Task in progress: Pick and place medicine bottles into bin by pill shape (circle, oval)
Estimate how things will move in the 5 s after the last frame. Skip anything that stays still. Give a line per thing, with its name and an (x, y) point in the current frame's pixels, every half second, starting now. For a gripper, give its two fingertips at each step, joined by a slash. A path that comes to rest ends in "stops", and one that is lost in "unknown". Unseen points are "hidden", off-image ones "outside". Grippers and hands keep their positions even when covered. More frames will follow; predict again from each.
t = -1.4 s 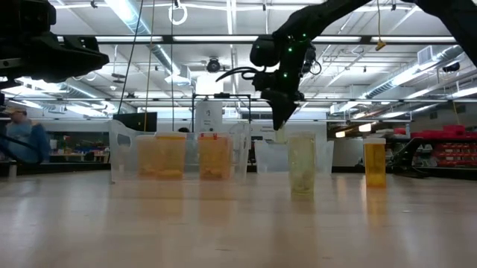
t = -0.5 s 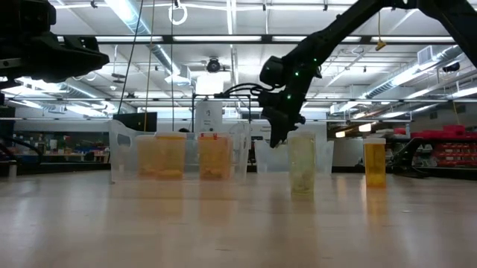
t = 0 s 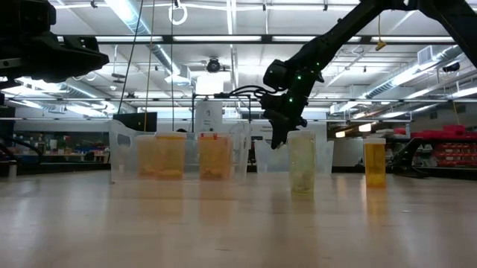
pale yellow pill bottle: (275, 152) (280, 154) (285, 156) (289, 158) hidden hidden hidden hidden hidden hidden hidden
robot's right gripper: (273, 148)/(277, 148) (276, 149)/(280, 149) (286, 156)/(291, 156) (286, 157)/(292, 156) (285, 155)/(292, 154) (289, 157)/(297, 156) (290, 146)/(299, 146) (277, 123)/(284, 125) (270, 113)/(274, 115) (268, 112)/(268, 116) (276, 135)/(271, 138)

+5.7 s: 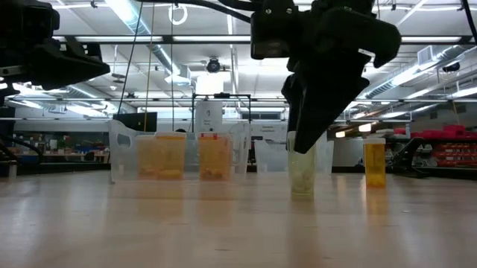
pale yellow pill bottle: (302, 163) (302, 163) (295, 153) (294, 148) (294, 138) (294, 130) (292, 132) (284, 140) (277, 148) (273, 150) (273, 150)
robot's right gripper: (304, 149)/(296, 150) (308, 151)/(301, 151) (305, 146)/(300, 146) (294, 141)/(291, 140) (295, 133)/(294, 128) (294, 129)/(294, 123) (296, 132)/(297, 127) (275, 140)/(277, 136) (275, 145)/(278, 145) (269, 147)/(270, 147) (271, 148)/(273, 148)

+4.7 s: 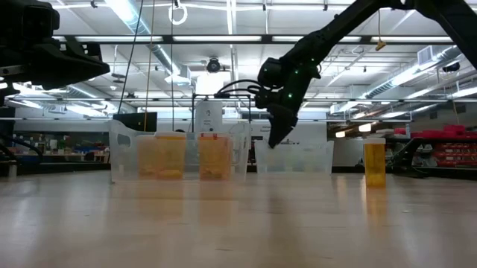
pale yellow pill bottle: (272, 150) (274, 150) (277, 154) (280, 159) stops
robot's right gripper: (270, 147)/(272, 148) (272, 148)/(274, 148) (274, 148)/(276, 149) (278, 155)/(279, 155) (278, 156)/(280, 156) (280, 157)/(282, 157) (284, 158)/(286, 158) (291, 146)/(293, 146) (298, 136)/(300, 137) (317, 127)/(316, 130) (327, 119)/(327, 125)

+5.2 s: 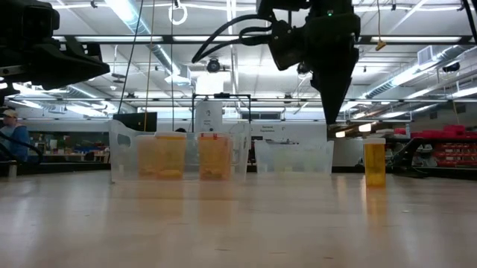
orange pill bottle with white cap: (375, 162) (375, 162) (375, 162) (374, 162) (371, 162) (370, 162) (370, 162) (351, 147) (330, 112) (302, 109) (295, 118)
robot's right gripper: (333, 116)/(334, 123) (373, 111)/(373, 116) (419, 134)/(415, 134) (411, 160)/(409, 157) (387, 162)/(388, 160) (375, 162)/(377, 162) (375, 162)/(376, 162) (356, 147)/(357, 148) (330, 113)/(334, 116) (299, 109)/(302, 111) (291, 121)/(294, 121)

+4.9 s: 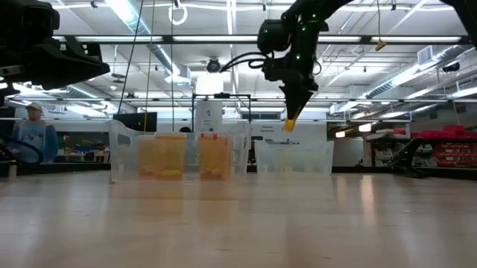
orange pill bottle with white cap: (292, 118) (305, 121) (312, 124) (317, 136) (313, 144) (307, 136) (293, 129) (285, 120) (280, 126) (288, 133) (299, 146)
robot's right gripper: (291, 118)/(295, 119) (303, 124)/(306, 123) (310, 126)/(313, 125) (314, 138)/(318, 138) (311, 146)/(315, 146) (303, 136)/(307, 135) (292, 131)/(295, 131) (280, 116)/(284, 116) (280, 134)/(284, 134) (285, 132)/(289, 132) (299, 145)/(303, 145)

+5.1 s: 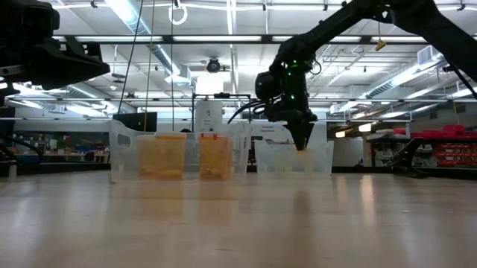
orange pill bottle with white cap: (301, 150) (298, 151) (294, 153) (292, 155) (294, 159) stops
robot's right gripper: (301, 150)/(304, 149) (300, 155)/(303, 155) (294, 155)/(297, 155) (291, 157)/(293, 156) (295, 160)/(296, 160) (294, 160)/(296, 160) (297, 160)/(299, 159) (299, 149)/(301, 149) (294, 123)/(296, 123) (291, 74)/(293, 77) (303, 34)/(304, 40)

